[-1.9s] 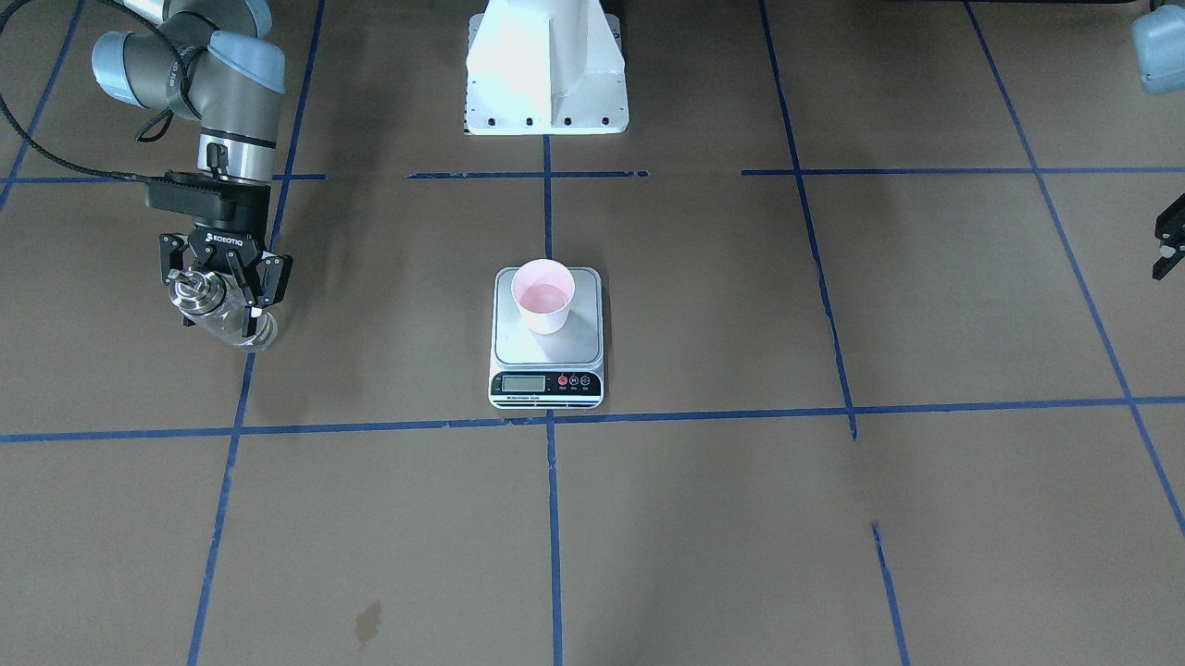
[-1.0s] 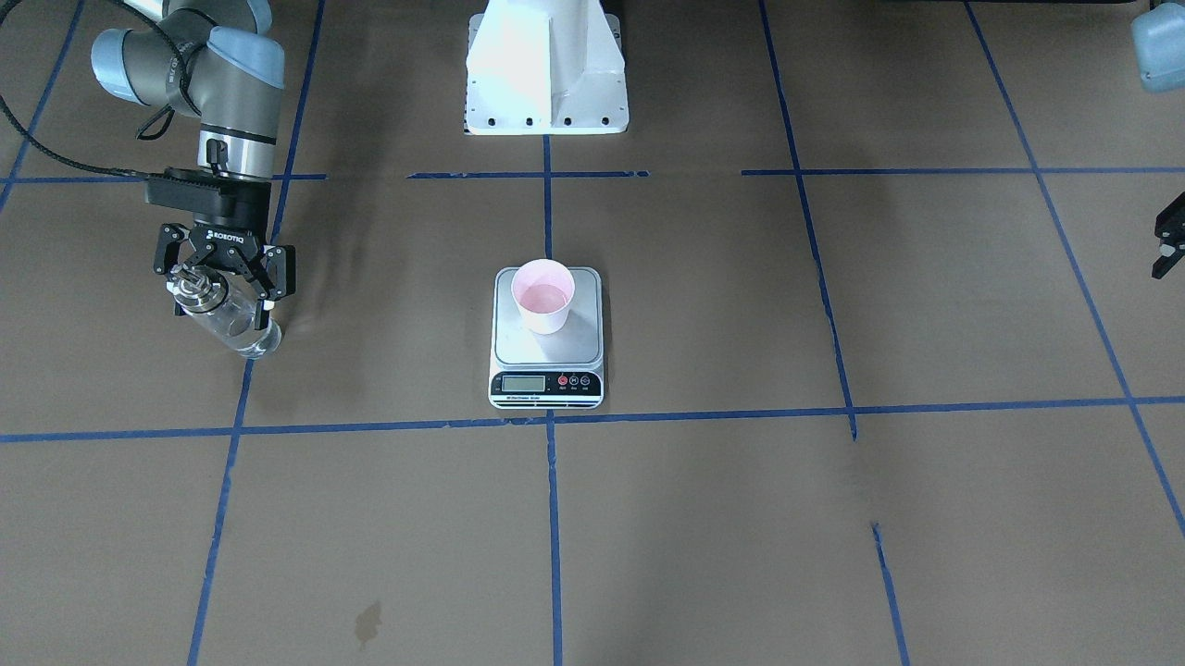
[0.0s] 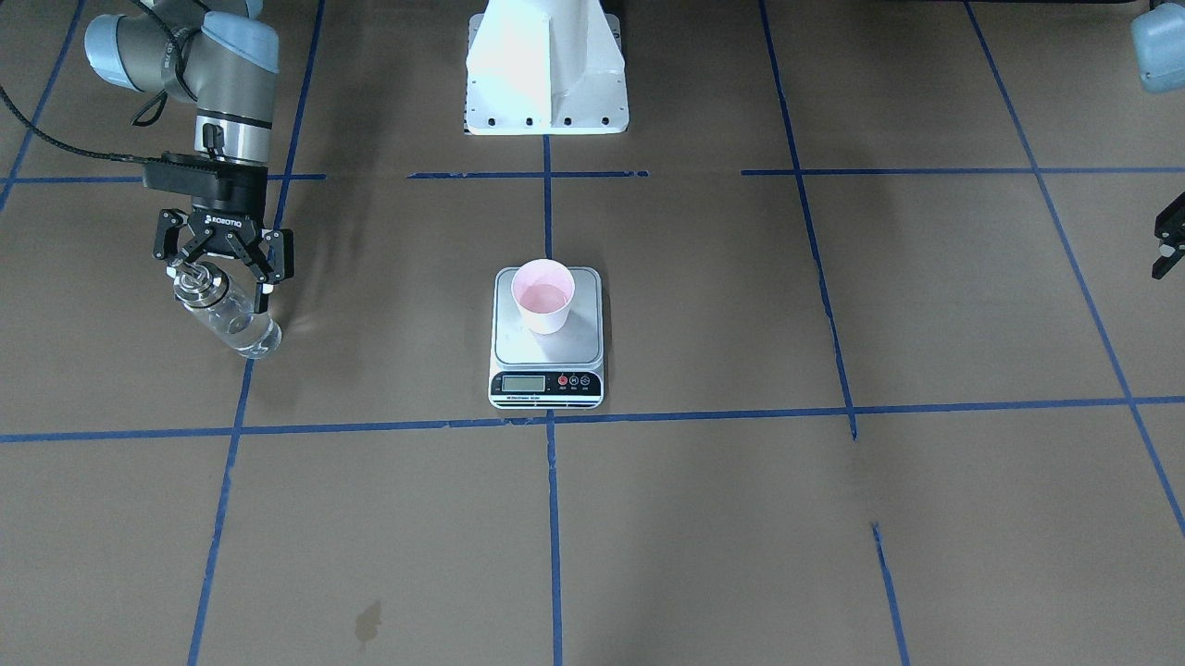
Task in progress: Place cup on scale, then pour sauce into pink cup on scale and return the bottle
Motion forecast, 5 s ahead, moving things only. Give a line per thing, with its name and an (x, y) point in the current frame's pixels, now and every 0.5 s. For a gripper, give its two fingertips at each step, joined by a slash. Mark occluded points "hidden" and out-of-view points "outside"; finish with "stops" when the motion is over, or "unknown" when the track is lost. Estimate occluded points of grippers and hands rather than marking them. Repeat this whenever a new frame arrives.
robot's left gripper: outside/(1161, 279) outside/(1161, 279) outside/(1160, 278) outside/(1160, 278) outside/(1161, 277) outside/(1158, 268) outside/(1156, 267) outside/(1162, 267) outside outside outside
robot's right gripper: (257, 313)/(186, 300) (255, 295)/(185, 284) (258, 262)/(188, 252) (234, 213)/(159, 204) (209, 184)/(129, 170) (151, 192)/(61, 176) (59, 229)/outside outside outside outside outside

